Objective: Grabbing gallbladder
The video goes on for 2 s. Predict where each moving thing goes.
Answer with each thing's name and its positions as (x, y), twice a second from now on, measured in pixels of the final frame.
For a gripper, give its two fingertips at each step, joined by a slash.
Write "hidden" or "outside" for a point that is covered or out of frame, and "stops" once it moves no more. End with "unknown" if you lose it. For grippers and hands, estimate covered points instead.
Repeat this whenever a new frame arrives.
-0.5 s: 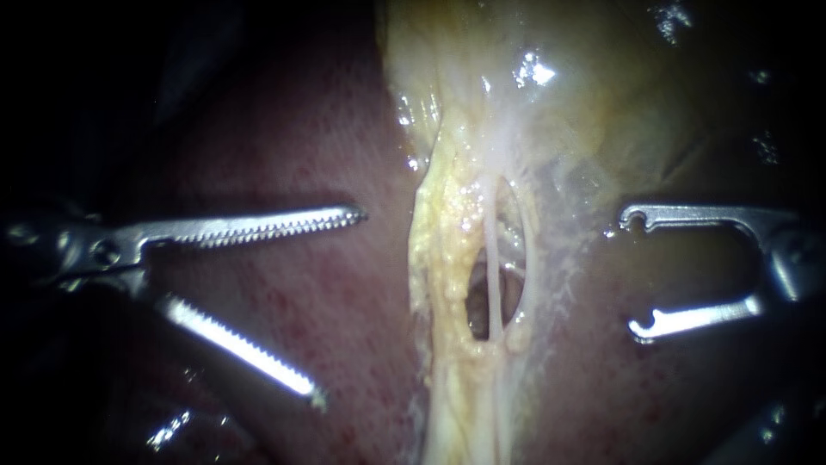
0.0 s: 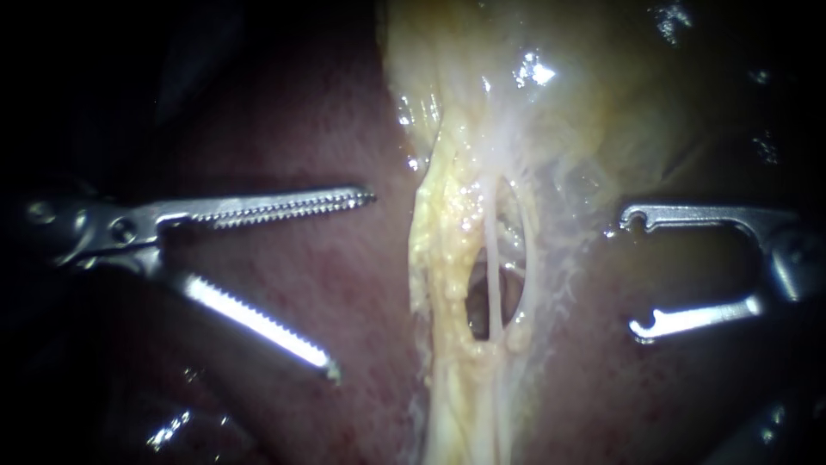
left gripper: (374, 195)/(336, 371) (422, 192)/(404, 342) (439, 196)/(431, 320) (426, 180)/(423, 302) (438, 175)/(445, 290)

